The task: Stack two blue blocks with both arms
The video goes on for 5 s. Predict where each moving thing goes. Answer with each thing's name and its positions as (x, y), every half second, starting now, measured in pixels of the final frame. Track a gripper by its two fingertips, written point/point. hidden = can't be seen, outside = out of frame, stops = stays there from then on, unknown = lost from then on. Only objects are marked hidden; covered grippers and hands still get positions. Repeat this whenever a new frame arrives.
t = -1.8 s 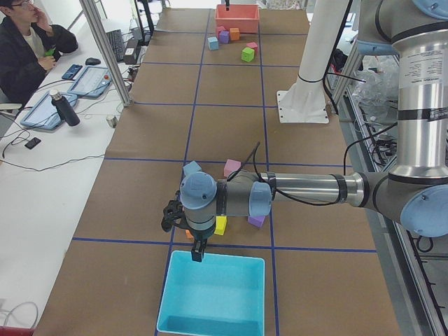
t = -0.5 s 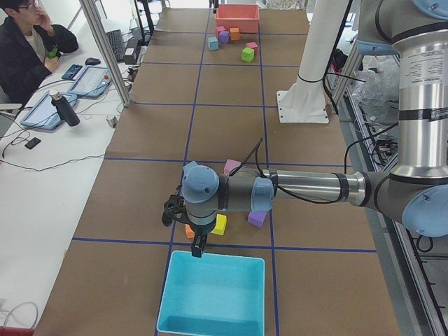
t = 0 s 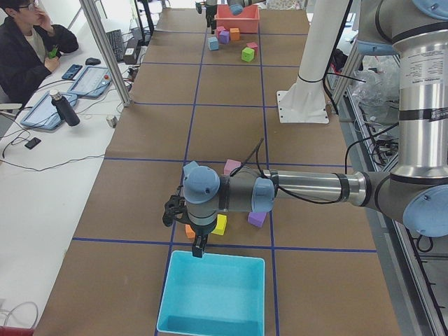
light blue block: (213, 43) (213, 43) (213, 43) (213, 44) (209, 52) (205, 60) (202, 69) (215, 90) (223, 99) stops
robot's right gripper: (213, 34)/(209, 28) (212, 40)/(209, 33) (212, 44)/(209, 37) (214, 47)/(211, 40) (213, 48)/(211, 43) (203, 52)/(202, 48) (202, 75)/(202, 70) (214, 96)/(216, 90) (222, 104)/(223, 98) (222, 106)/(223, 97) (217, 96)/(217, 87)

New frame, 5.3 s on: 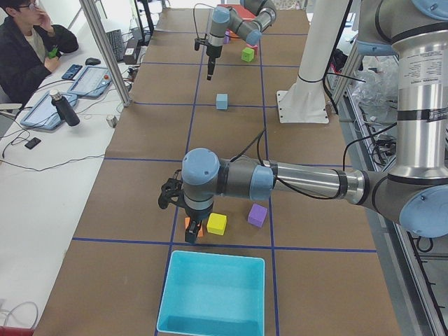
robot's left gripper: (193, 238)/(202, 213) (161, 204)/(178, 184) (157, 186)/(176, 169) (169, 166)/(186, 152) (178, 167)/(195, 155) (179, 172)/(195, 161) (186, 173)/(200, 161) (186, 172)/(200, 161) (186, 176)/(200, 164) (187, 178)/(199, 167) (188, 170)/(197, 162)
robot's right gripper: (209, 81)/(209, 73) (195, 51)/(195, 43) (201, 23)/(200, 16) (219, 6)/outside (229, 5)/outside stops

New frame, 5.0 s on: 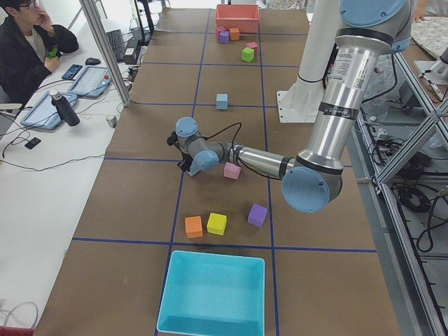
light blue block: (193, 167) (194, 133) (203, 115) (214, 98) (219, 90) stops
robot's left gripper: (188, 170)/(197, 163) (190, 137)/(196, 128) (206, 111)/(209, 102) (220, 97)/(221, 90) (220, 95)/(220, 88) (221, 97)/(221, 90) (221, 98)/(221, 91) (222, 98)/(223, 87) (223, 89)/(224, 77) (207, 104)/(213, 92) (186, 149)/(199, 136)

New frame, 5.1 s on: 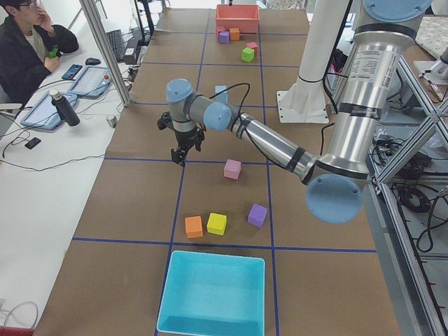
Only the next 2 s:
robot's left gripper: (183, 166)/(198, 152) (183, 226)/(197, 205) (197, 236)/(207, 211) stops

